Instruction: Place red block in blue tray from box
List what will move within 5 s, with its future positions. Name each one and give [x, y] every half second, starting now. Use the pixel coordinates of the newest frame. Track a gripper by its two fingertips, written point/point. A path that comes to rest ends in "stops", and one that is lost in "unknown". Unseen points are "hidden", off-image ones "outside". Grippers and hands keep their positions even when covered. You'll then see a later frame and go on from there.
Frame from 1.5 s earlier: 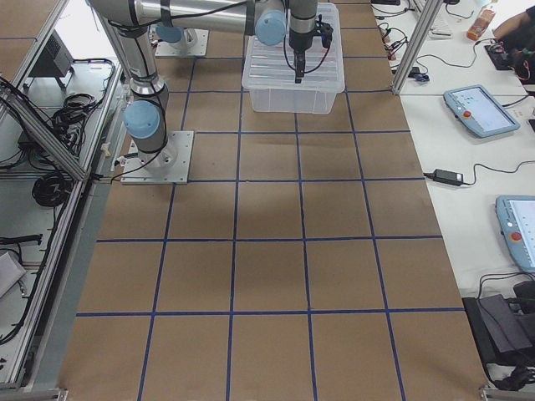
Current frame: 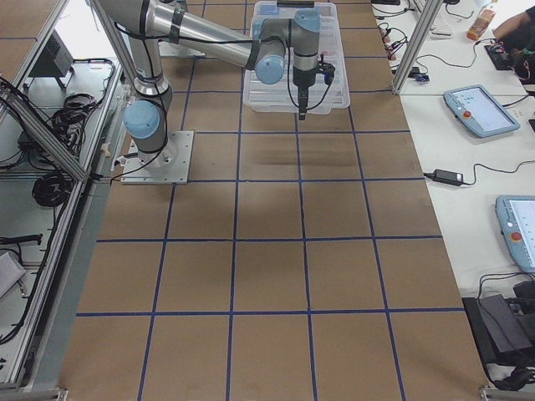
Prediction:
clear plastic box lid: [296, 62] [294, 73] stops
robot's left gripper: outside outside outside/[291, 1] [298, 5]/[300, 15] [295, 15]/[299, 25] [295, 24]/[298, 34] [292, 28]/[296, 39] [291, 31]/[294, 41] [288, 35]/[291, 45] [290, 40]/[292, 50] [289, 43]/[291, 50]
robot's right gripper: [302, 105]/[302, 118] [302, 119]/[299, 133] [301, 119]/[298, 134] [300, 74]/[300, 92] [292, 60]/[294, 77] stops

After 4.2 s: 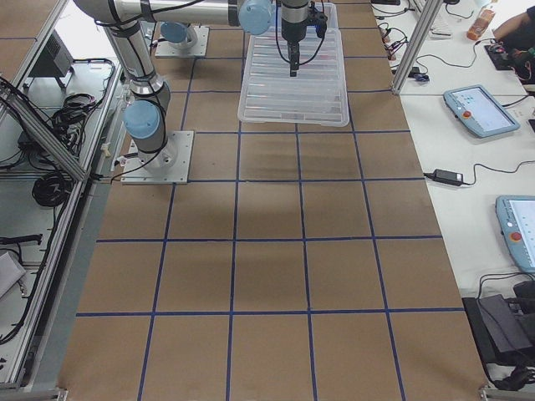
clear plastic box lid: [294, 74] [294, 74] [294, 74] [294, 74] [294, 74] [294, 74] [294, 74] [294, 74] [294, 74] [294, 67] [295, 57]
robot's left gripper: [288, 38]/[291, 48] [289, 42]/[291, 51] [291, 42]/[291, 46] [297, 22]/[297, 26] outside outside [288, 9]/[289, 12] [288, 8]/[289, 12] outside outside outside
robot's right gripper: [291, 59]/[293, 76] [292, 59]/[293, 76] [292, 59]/[293, 76] [292, 59]/[293, 76] [292, 59]/[294, 77] [296, 69]/[298, 87] [299, 93]/[303, 113] [296, 119]/[298, 140] [289, 135]/[290, 154] [289, 129]/[290, 148] [291, 117]/[292, 136]

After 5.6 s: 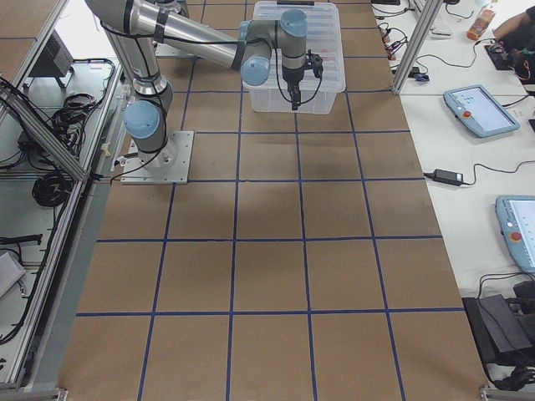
robot's right gripper: [291, 94]/[295, 111] [293, 87]/[298, 104] [296, 62]/[299, 79] [294, 57]/[295, 74] stops

